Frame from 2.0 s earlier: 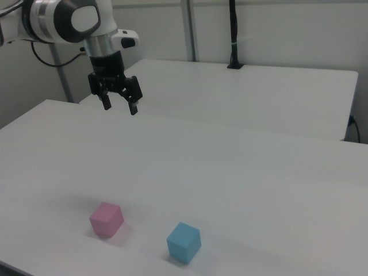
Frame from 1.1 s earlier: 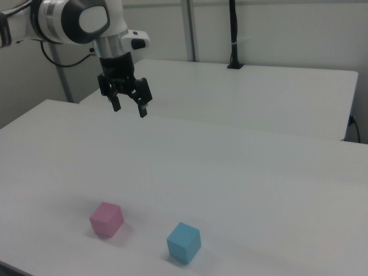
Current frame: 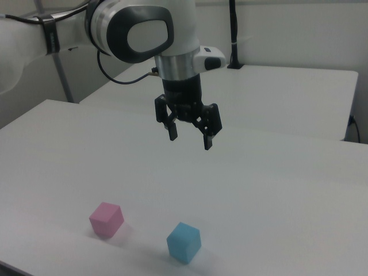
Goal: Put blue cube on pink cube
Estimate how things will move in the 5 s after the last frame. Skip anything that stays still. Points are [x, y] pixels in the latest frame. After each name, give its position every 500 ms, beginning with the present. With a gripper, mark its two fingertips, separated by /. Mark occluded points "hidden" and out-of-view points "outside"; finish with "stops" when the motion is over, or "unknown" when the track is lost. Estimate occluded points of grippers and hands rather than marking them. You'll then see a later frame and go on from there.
blue cube: [184, 243] [184, 243] [184, 243] [184, 243] [184, 243] [184, 243] [184, 242] [185, 239] [185, 234] [183, 186] [164, 153]
gripper: [208, 148]/[176, 140] [202, 154]/[170, 145] [179, 194]/[146, 184] [189, 227]/[158, 216] [201, 244]/[172, 231] [197, 241]/[170, 229] [201, 249]/[174, 239] [196, 252]/[178, 245] [196, 246]/[178, 238] [196, 200]/[176, 194] [180, 163]/[161, 158]

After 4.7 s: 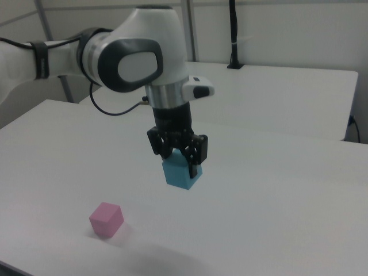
blue cube: [182, 168] [153, 144] [132, 152] [112, 162] [92, 172] [95, 185] [99, 198] [101, 203] stops
gripper: [194, 178]/[174, 173] [164, 152]/[146, 148] [131, 137]/[114, 135] [120, 149]/[103, 147] [102, 178]/[84, 175] [104, 200]/[86, 198] [108, 207]/[91, 205] [111, 210]/[94, 207] [115, 208]/[88, 204] [116, 205]/[88, 201] [110, 172]/[82, 168]

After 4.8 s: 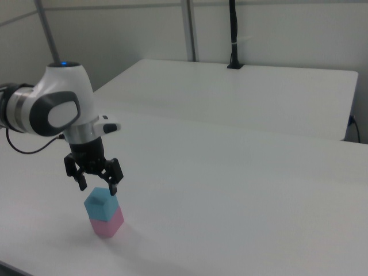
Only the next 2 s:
gripper: [113, 194]/[85, 190] [108, 145]/[78, 142] [114, 111]/[85, 109] [127, 102]/[101, 99] [125, 103]/[98, 101]

